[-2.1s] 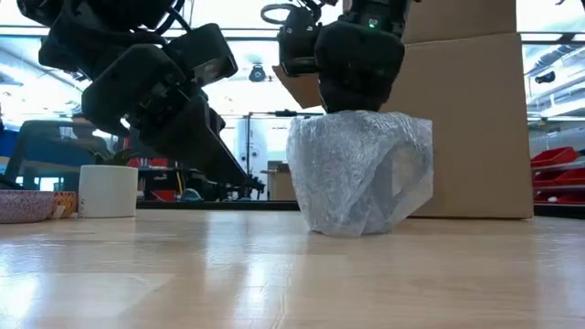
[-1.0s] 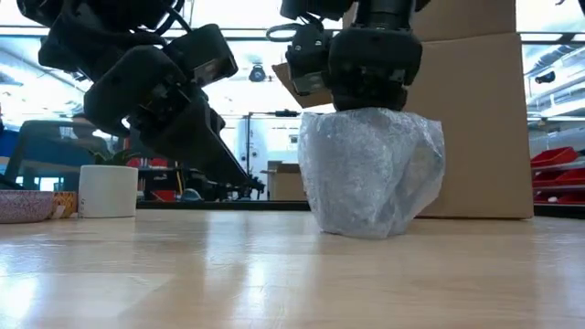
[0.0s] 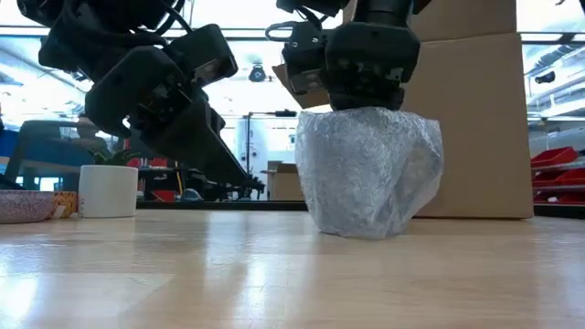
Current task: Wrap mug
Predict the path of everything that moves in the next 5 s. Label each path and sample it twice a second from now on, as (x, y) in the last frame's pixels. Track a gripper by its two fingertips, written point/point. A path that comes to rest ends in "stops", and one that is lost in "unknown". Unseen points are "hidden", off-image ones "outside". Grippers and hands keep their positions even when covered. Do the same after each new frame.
dark mug: (362, 175) (354, 175) (346, 175) (342, 174) (350, 170) (354, 168) (349, 172) (340, 175) (316, 177) (297, 170) (328, 170)
bubble wrap: (367, 169) (359, 169) (351, 169) (347, 169) (357, 166) (353, 166) (353, 167) (357, 168) (335, 170) (324, 172) (340, 176)
left gripper: (243, 184)/(248, 180) (245, 181)/(250, 177) (247, 179)/(252, 174) (240, 185)/(247, 178) (198, 221)/(208, 211) (215, 199)/(223, 195) (212, 205)/(222, 198) (183, 228)/(197, 216) (186, 221)/(201, 209) (169, 210)/(185, 204) (193, 184)/(205, 174)
right gripper: (359, 167)/(362, 164) (357, 168)/(350, 165) (354, 168)/(338, 166) (355, 168)/(328, 165) (371, 164)/(324, 159) (380, 162)/(325, 154) (368, 164)/(332, 162) (320, 164)/(347, 166) (288, 152)/(332, 169) (284, 149)/(324, 169) (335, 168)/(365, 179)

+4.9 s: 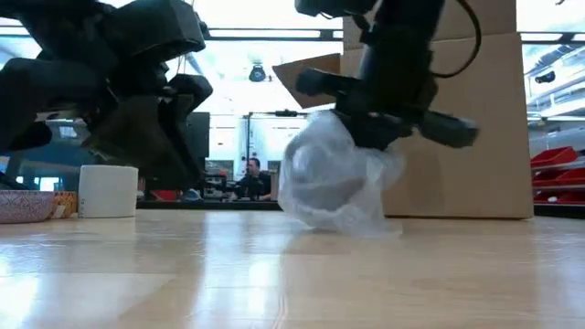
dark mug: (327, 169) (332, 173) (335, 173) (336, 172) (357, 171) (406, 170) (429, 171) (412, 172) (402, 173) stops
bubble wrap: (339, 175) (342, 176) (343, 175) (348, 176) (376, 175) (439, 173) (471, 172) (457, 173) (448, 174) stops
left gripper: (190, 187)/(202, 178) (205, 169)/(216, 158) (250, 165)/(254, 161) (260, 195)/(264, 191) (270, 211)/(274, 206) (279, 206)/(284, 201) (280, 208)/(286, 203) (268, 220)/(275, 214) (261, 227)/(269, 220) stops
right gripper: (335, 167)/(365, 178) (335, 171)/(364, 181) (341, 172)/(369, 178) (336, 173)/(364, 178) (351, 174)/(380, 175) (396, 174)/(426, 170) (418, 175)/(447, 168) (405, 176)/(430, 169) (396, 161)/(413, 155) (409, 120)/(416, 117) (420, 131)/(430, 128)

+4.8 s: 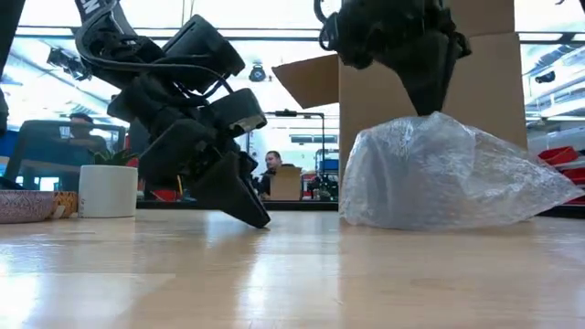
dark mug: (402, 173) (399, 174) (396, 175) (394, 175) (396, 177) (396, 177) (396, 177) (396, 177) (393, 178) (379, 178) (366, 178)
bubble wrap: (449, 174) (441, 174) (433, 175) (432, 174) (431, 172) (430, 172) (430, 172) (430, 172) (423, 174) (405, 177) (395, 178)
left gripper: (261, 227)/(270, 220) (261, 227)/(269, 220) (261, 227)/(269, 220) (261, 228)/(269, 220) (261, 228)/(269, 220) (261, 228)/(269, 220) (261, 228)/(269, 220) (253, 223)/(263, 216) (241, 224)/(252, 217) (228, 229)/(240, 223) (226, 229)/(239, 224)
right gripper: (426, 123)/(434, 121) (411, 144)/(423, 140) (396, 164)/(411, 159) (381, 161)/(396, 155) (370, 135)/(381, 131) (378, 154)/(391, 149) (350, 68)/(356, 64) (410, 72)/(399, 73) (438, 96)/(417, 99) (410, 127)/(392, 129) (389, 130)/(371, 135)

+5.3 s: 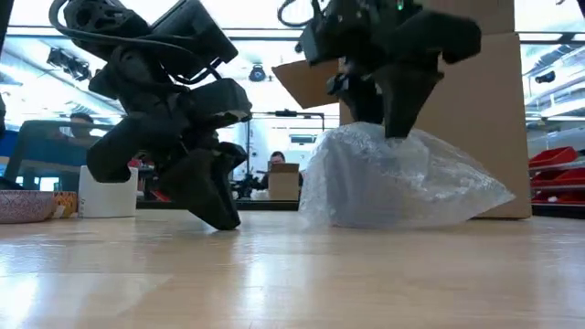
dark mug: (366, 178) (361, 175) (355, 170) (351, 175) (349, 177) (347, 177) (344, 178) stops
bubble wrap: (395, 178) (393, 171) (356, 167) (348, 171) (343, 174) (340, 175) stops
left gripper: (226, 229)/(239, 224) (226, 229)/(239, 224) (227, 229)/(239, 224) (227, 229)/(239, 224) (227, 229)/(239, 224) (227, 229)/(239, 224) (227, 229)/(239, 224) (229, 229)/(241, 223) (244, 217)/(253, 212) (283, 166)/(283, 165) (321, 115)/(313, 119)
right gripper: (395, 141)/(372, 146) (358, 157)/(357, 155) (331, 148)/(363, 154) (324, 121)/(347, 128) (333, 115)/(346, 120) (360, 143)/(365, 141) (358, 164)/(364, 162) (347, 140)/(352, 138) (348, 158)/(354, 156) (347, 151)/(352, 150) (347, 145)/(351, 143)

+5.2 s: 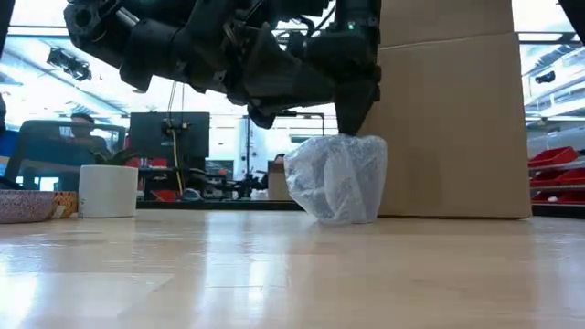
dark mug: (343, 180) (343, 180) (345, 180) (347, 180) (346, 178) (346, 179) (337, 182) (337, 182) (343, 181) (353, 180) (358, 179)
large cardboard box: (430, 110) (428, 108) (430, 109) (432, 110) (432, 110) (431, 108) (424, 99) (426, 102) (429, 107) (433, 109) (434, 110)
left gripper: (336, 94)/(324, 101) (349, 99)/(336, 106) (295, 119)/(290, 121) (223, 143)/(230, 138) (207, 138)/(214, 133) (204, 135)/(211, 130) (201, 133)/(208, 127) (198, 135)/(206, 130) (195, 138)/(203, 132) stops
right gripper: (346, 143)/(351, 141) (348, 171)/(353, 168) (346, 164)/(351, 162) (344, 149)/(348, 147) (346, 169)/(351, 166) (348, 171)/(353, 168) (339, 159)/(345, 157) (342, 159)/(347, 157) (342, 153)/(347, 151) (347, 161)/(353, 159) (352, 167)/(358, 164)

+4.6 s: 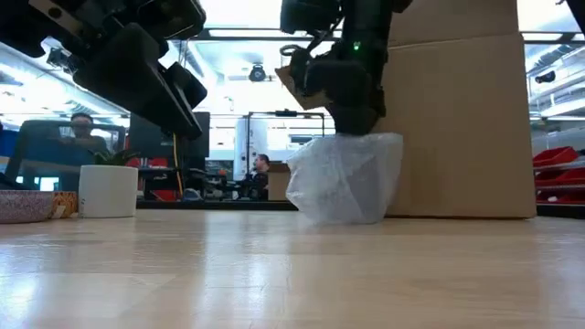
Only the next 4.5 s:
dark mug: (356, 180) (358, 179) (355, 178) (351, 177) (352, 176) (354, 176) (354, 176) (352, 177) (375, 177) (403, 175)
bubble wrap: (346, 177) (347, 176) (340, 174) (332, 173) (332, 172) (336, 172) (336, 172) (333, 173) (355, 173) (377, 171)
left gripper: (193, 139)/(201, 133) (192, 138)/(200, 133) (174, 115)/(193, 98) (156, 92)/(185, 64) (149, 82)/(182, 50) stops
right gripper: (348, 164)/(355, 162) (353, 167)/(358, 164) (350, 166)/(356, 163) (348, 165)/(353, 162) (348, 163)/(353, 160) (349, 159)/(355, 157) (351, 171)/(356, 168) (349, 178)/(355, 175) (367, 177)/(379, 174) (386, 139)/(394, 136)

